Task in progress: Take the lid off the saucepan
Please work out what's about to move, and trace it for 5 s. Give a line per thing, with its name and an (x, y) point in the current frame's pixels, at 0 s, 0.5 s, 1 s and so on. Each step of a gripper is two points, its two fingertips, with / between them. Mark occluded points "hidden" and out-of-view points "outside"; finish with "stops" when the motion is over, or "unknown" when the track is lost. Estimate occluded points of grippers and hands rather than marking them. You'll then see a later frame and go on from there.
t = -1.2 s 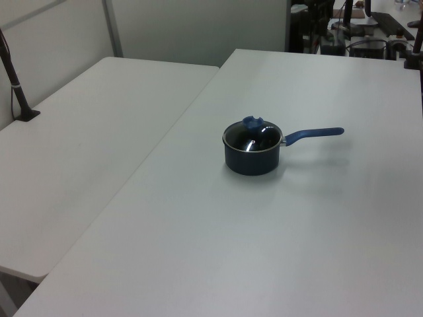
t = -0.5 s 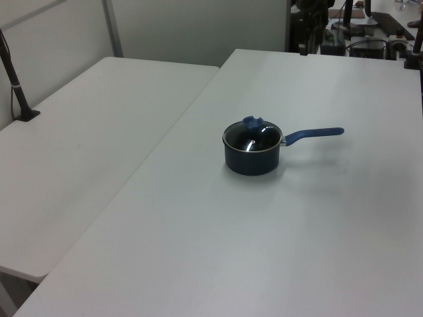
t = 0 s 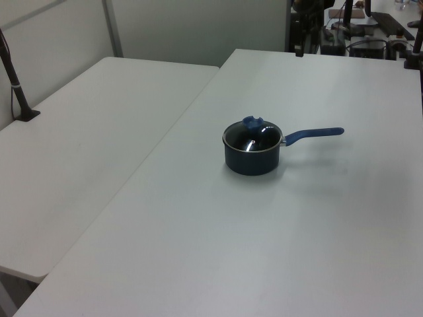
glass lid with blue knob: (252, 135) (252, 135) (252, 135) (252, 135) (252, 135) (255, 131) (268, 109) (300, 93) (311, 104) (315, 113) (316, 113)
gripper: (314, 46)/(300, 57) (301, 57)/(285, 69) (264, 95)/(247, 110) (256, 111)/(242, 127) (254, 118)/(245, 129) (254, 119)/(246, 130) (270, 92)/(263, 103) (303, 76)/(298, 85) (314, 93)/(309, 102) (317, 99)/(313, 108) (302, 80)/(292, 94)

